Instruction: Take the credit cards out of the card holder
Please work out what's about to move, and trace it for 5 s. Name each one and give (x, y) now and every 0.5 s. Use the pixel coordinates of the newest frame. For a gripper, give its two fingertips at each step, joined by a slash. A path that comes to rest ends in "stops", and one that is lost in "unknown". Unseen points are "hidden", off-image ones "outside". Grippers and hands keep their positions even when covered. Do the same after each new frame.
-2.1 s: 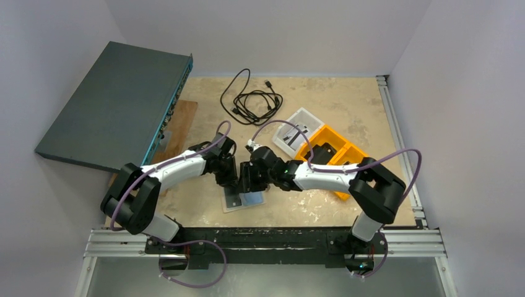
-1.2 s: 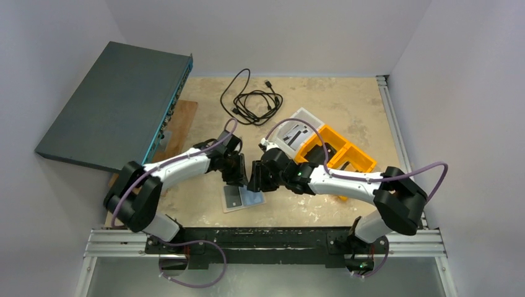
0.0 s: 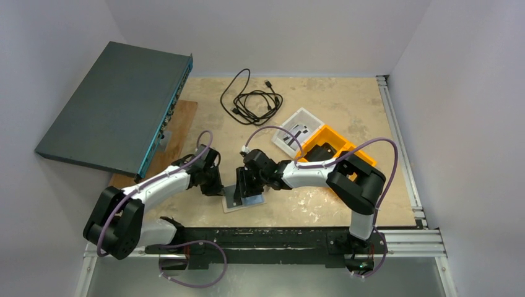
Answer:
black credit card: (233, 197) (233, 197) (234, 196) (235, 195) (238, 194) (239, 194) (240, 194) (243, 193) (244, 193) (246, 192) (259, 185)
robot's right gripper: (235, 196)/(241, 195) (236, 195)/(241, 195) (236, 195)/(241, 195) (238, 195)/(242, 195) (242, 194)/(245, 195) (245, 194)/(245, 194) (245, 194)/(245, 194) (251, 192)/(251, 192) (247, 190)/(249, 191) (249, 191)/(249, 191) (260, 184)/(260, 184)

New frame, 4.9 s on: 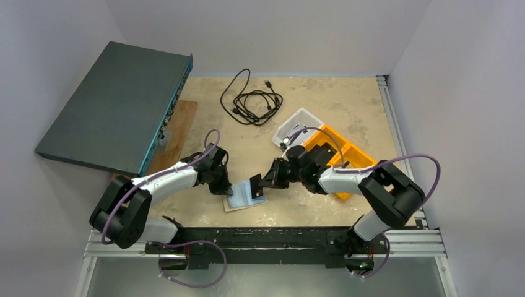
black credit card: (257, 186) (278, 172) (301, 159) (321, 155) (318, 156) (318, 156) (318, 156) hidden (318, 156) stops
robot's left gripper: (232, 193)/(232, 193) (227, 185)/(233, 183) (220, 182)/(235, 179) (219, 183)/(234, 180) (219, 184)/(233, 181) (218, 186)/(233, 183) (216, 192)/(230, 189) (219, 202)/(229, 199) (225, 200)/(229, 199) (226, 200)/(227, 200) (230, 190)/(230, 190)
robot's right gripper: (259, 184)/(259, 184) (272, 174)/(272, 174) (309, 154)/(309, 154) (327, 153)/(327, 153) (329, 153)/(329, 154) (321, 148)/(327, 152) (316, 146)/(321, 149) (279, 165)/(286, 166) (265, 181)/(272, 181) (269, 185)/(269, 185) (268, 186)/(268, 186)

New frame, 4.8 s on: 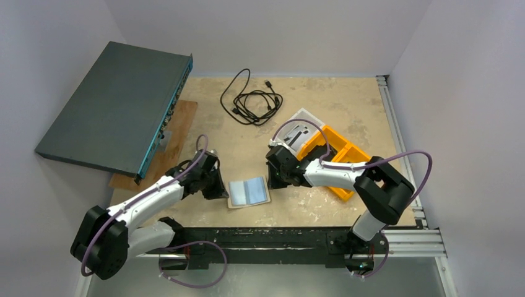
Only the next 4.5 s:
robot's left gripper: (228, 195)/(228, 195) (235, 187)/(235, 187) (244, 188)/(247, 187) (244, 189)/(252, 186) (244, 187)/(254, 185) (242, 181)/(253, 178) (233, 179)/(244, 177) (238, 186)/(250, 183) (233, 174)/(254, 170) (218, 151)/(241, 150)
robot's right gripper: (268, 186)/(268, 186) (262, 187)/(262, 187) (257, 188)/(257, 188) (257, 187)/(257, 187) (257, 185)/(259, 185) (258, 179)/(262, 179) (259, 177)/(263, 177) (259, 178)/(263, 177) (261, 174)/(266, 174) (258, 152)/(279, 153)

